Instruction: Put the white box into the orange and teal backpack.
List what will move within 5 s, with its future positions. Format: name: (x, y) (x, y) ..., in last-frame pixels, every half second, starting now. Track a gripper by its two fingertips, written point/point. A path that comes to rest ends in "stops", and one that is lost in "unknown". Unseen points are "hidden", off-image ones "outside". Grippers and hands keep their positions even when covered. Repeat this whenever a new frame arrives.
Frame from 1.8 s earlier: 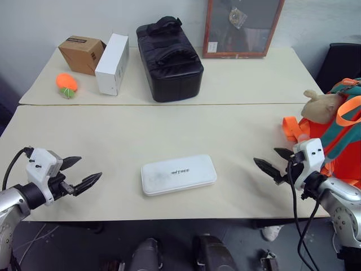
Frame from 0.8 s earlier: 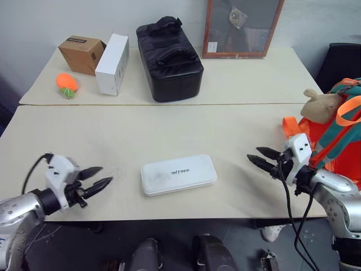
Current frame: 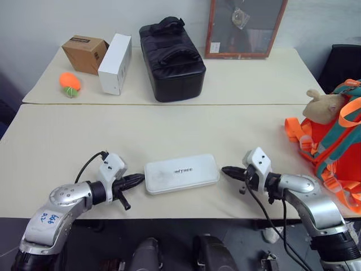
white flat box: (182, 173) (183, 173) (183, 172) (184, 172) (186, 171) (191, 170) (193, 168) (188, 154) (182, 130) (178, 121) (166, 111)
orange and teal backpack: (340, 141) (340, 141) (340, 141) (340, 141) (340, 141) (340, 141) (340, 141) (340, 141) (340, 141) (339, 140) (334, 134)
beige plush zipper charm: (322, 107) (322, 107) (322, 107) (322, 107) (322, 107) (322, 107) (322, 107) (322, 107) (322, 107) (321, 107) (314, 102)
left gripper: (145, 177)/(143, 176) (145, 172)/(143, 171) (146, 171)/(145, 169) (145, 169)/(142, 168) (142, 166)/(139, 168) (170, 168)/(165, 170) (183, 169)/(179, 172) (178, 156)/(175, 160) (171, 135)/(169, 140) (168, 127)/(166, 132) (159, 117)/(157, 122)
right gripper: (221, 169)/(223, 168) (221, 179)/(223, 177) (220, 178)/(222, 176) (223, 175)/(225, 174) (228, 173)/(230, 172) (227, 172)/(229, 170) (225, 174)/(228, 172) (245, 172)/(253, 170) (299, 162)/(320, 158) (309, 142)/(328, 140) (293, 118)/(306, 119)

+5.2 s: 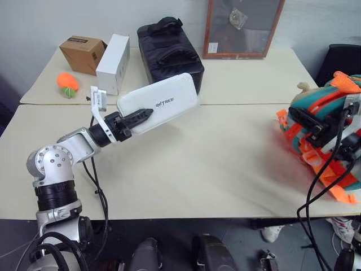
white flat box: (159, 103) (148, 83) (148, 83) (147, 108) (177, 115) (164, 110) (185, 103) (193, 124) hidden hidden hidden
orange and teal backpack: (330, 132) (260, 125) (245, 125) (247, 130) (254, 134) (252, 133) (256, 132) (253, 132) (250, 130) (240, 132) (239, 132)
beige plush zipper charm: (309, 100) (217, 126) (206, 134) (208, 139) (210, 139) (203, 140) (209, 132) (205, 145) (199, 127) (180, 115) (188, 132)
left gripper: (153, 110)/(152, 116) (143, 93)/(141, 100) (139, 96)/(137, 100) (135, 119)/(133, 117) (161, 124)/(159, 122) (148, 117)/(148, 113) (170, 110)/(168, 108) (179, 130)/(178, 125) (220, 133)/(220, 126) (197, 131)/(197, 111) (167, 128)/(167, 97)
right gripper: (288, 109)/(299, 111) (256, 135)/(263, 128) (244, 151)/(250, 141) (246, 161)/(252, 150) (243, 163)/(249, 152) (238, 164)/(245, 152) (236, 163)/(243, 151) (231, 163)/(238, 152) (228, 162)/(235, 150) (225, 163)/(231, 152) (222, 162)/(229, 151)

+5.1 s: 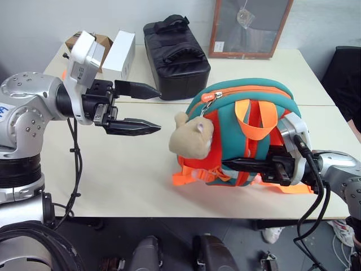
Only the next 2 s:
beige plush zipper charm: (192, 137) (202, 141) (190, 146) (172, 154) (162, 158)
left gripper: (161, 128)/(161, 94) (202, 159)/(201, 124) (190, 159)/(187, 134) (170, 162)/(168, 144) (160, 162)/(158, 151)
right gripper: (222, 162)/(228, 151) (220, 160)/(227, 148) (225, 160)/(232, 149) (230, 161)/(237, 150) (234, 162)/(242, 151)

